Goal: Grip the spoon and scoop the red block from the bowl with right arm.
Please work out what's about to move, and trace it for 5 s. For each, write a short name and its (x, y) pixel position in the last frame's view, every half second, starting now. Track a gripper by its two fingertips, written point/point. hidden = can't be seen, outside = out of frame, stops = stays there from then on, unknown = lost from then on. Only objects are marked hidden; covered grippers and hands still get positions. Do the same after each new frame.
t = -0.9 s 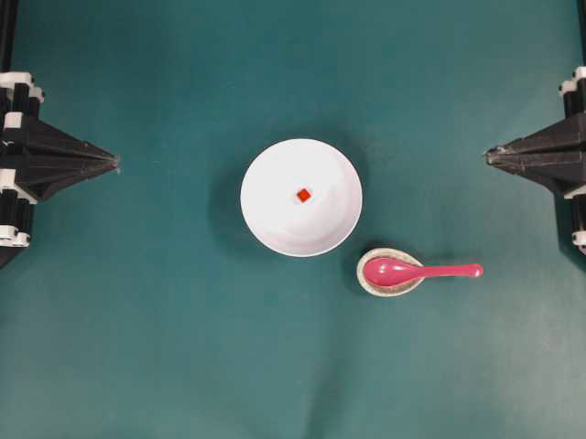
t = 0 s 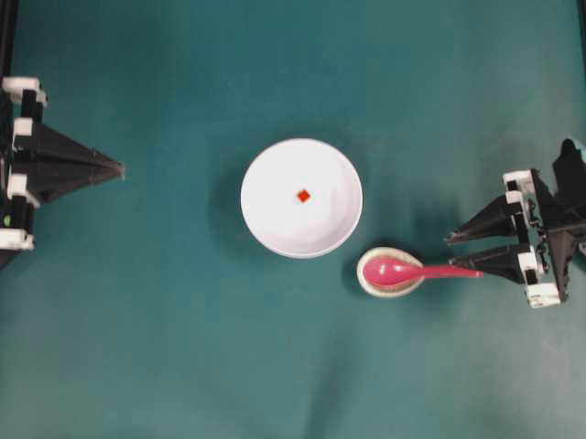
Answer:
pink spoon: (417, 272) (417, 272) (417, 272) (409, 269) (390, 263) (369, 179) (347, 179) (341, 187) (322, 189) (301, 193) (284, 195)
small red block: (304, 195) (304, 195) (304, 195) (304, 195) (304, 195) (304, 195) (304, 195) (304, 195) (289, 194) (272, 194) (256, 191)
right gripper: (446, 240)/(451, 262) (447, 248)/(451, 268) (448, 256)/(451, 275) (444, 259)/(445, 276) (432, 253)/(432, 271) (410, 169)/(408, 179) (375, 166)/(376, 175) (365, 174)/(366, 184) (344, 177)/(345, 187) (325, 182)/(326, 191) (312, 185)/(312, 194)

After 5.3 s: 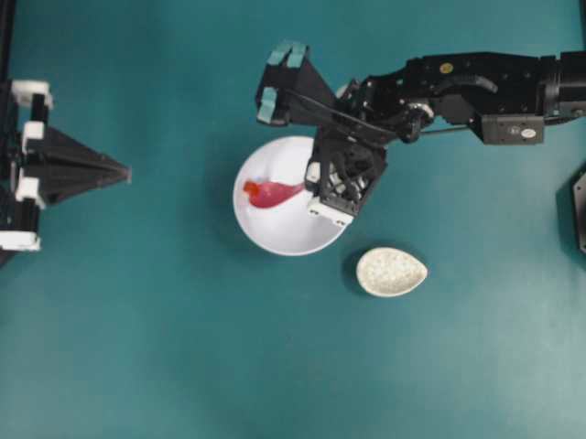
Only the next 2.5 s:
pink spoon: (278, 193) (287, 194) (304, 177) (325, 158) (335, 153) (334, 155)
small red block: (250, 187) (259, 191) (274, 173) (296, 153) (308, 148) (307, 150)
left gripper: (130, 171)/(130, 177) (130, 171)/(130, 177) (126, 174)/(126, 179) (120, 174)/(120, 180) (116, 173)/(116, 178) (114, 172)/(114, 177)
right gripper: (307, 181)/(307, 190) (321, 185)/(320, 193) (349, 168)/(347, 181) (379, 149)/(377, 165) (394, 144)/(392, 161) (391, 145)/(389, 162)

